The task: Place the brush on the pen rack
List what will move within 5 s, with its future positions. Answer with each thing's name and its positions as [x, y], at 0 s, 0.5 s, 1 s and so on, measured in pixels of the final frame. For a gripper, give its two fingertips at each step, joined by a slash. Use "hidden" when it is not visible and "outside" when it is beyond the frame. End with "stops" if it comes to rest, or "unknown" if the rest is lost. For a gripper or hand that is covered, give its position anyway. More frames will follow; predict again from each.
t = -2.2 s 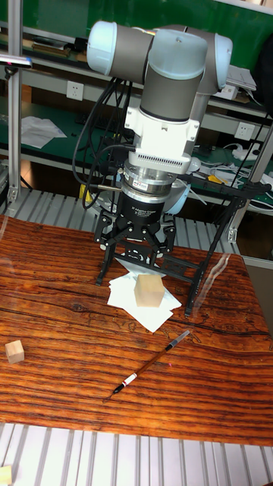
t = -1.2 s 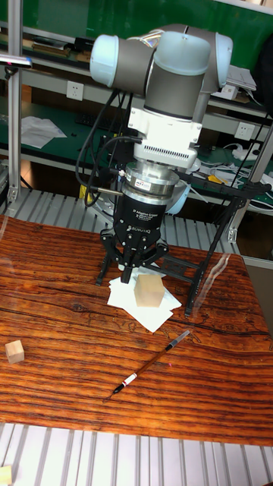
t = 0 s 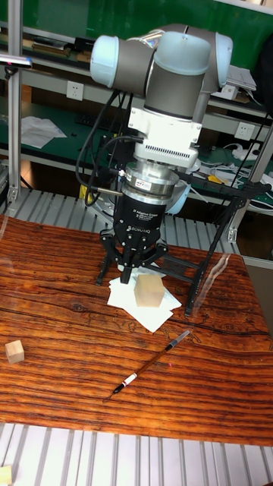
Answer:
black two-finger gripper: [122, 282]/[126, 283] [123, 282]/[127, 283] [122, 282]/[126, 282] [130, 283]/[134, 284] [144, 285]/[149, 286] [157, 288]/[161, 289] [165, 293]/[169, 294] [169, 298]/[174, 299] [168, 303]/[173, 303] [167, 307]/[172, 308] [166, 314]/[170, 314]

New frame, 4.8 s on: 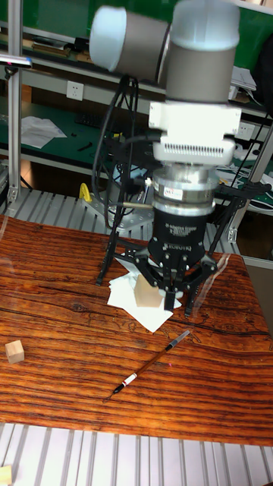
black two-finger gripper: [166, 309]/[171, 310] [164, 320]/[169, 321] [162, 328]/[167, 329] [160, 323]/[165, 324] [159, 318]/[163, 318] [158, 313]/[163, 313] [160, 308]/[165, 309] [163, 303]/[167, 304] [159, 314]/[163, 315] [154, 327]/[159, 328] [143, 339]/[147, 340]

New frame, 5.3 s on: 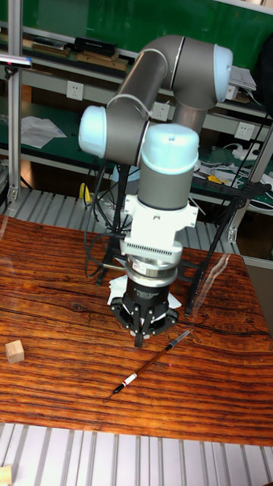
black two-finger gripper: [136, 346]/[140, 347] [149, 355]/[153, 355] [162, 363]/[166, 363] [164, 365]/[168, 366] [164, 366]/[168, 367] [163, 367]/[167, 368] [161, 367]/[165, 368] [159, 367]/[163, 367] [156, 366]/[160, 367] [152, 363]/[156, 364] [148, 359]/[152, 360]

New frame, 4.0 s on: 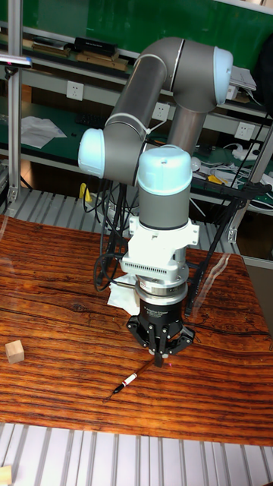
black two-finger gripper: [156, 366]/[160, 367] [152, 363]/[156, 364] [148, 359]/[152, 360] [144, 358]/[148, 359] [141, 363]/[147, 365] [141, 365]/[150, 367] [142, 368]/[153, 370] [140, 370]/[153, 372] [139, 373]/[152, 375] stops

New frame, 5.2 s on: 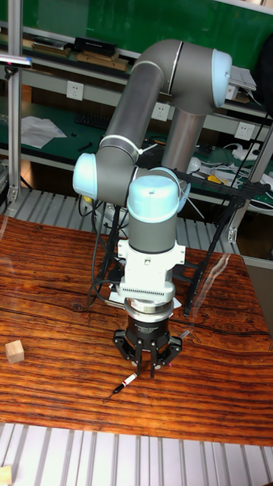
black two-finger gripper: [139, 375]/[152, 377] [136, 374]/[149, 377] [133, 374]/[147, 376] [130, 373]/[144, 375] [131, 374]/[145, 376] [133, 376]/[147, 377] [134, 376]/[148, 378] [134, 377]/[148, 378] [135, 377]/[149, 379] [139, 379]/[154, 380] [141, 380]/[156, 381]

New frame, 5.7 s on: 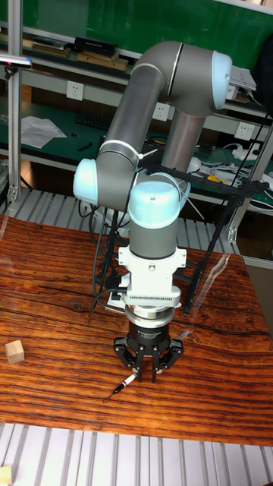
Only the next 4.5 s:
black pen rack: [173, 221] [170, 223] [168, 224] [165, 226] [166, 226] [166, 226] [165, 225] [165, 225] [163, 225] [162, 225]
black two-finger gripper: [139, 381]/[154, 382] [137, 381]/[152, 382] [135, 381]/[149, 381] [133, 380]/[147, 381] [130, 380]/[144, 381] [127, 380]/[141, 381] [124, 379]/[138, 381] [122, 379]/[135, 381] [123, 380]/[136, 381] [123, 381]/[136, 382]

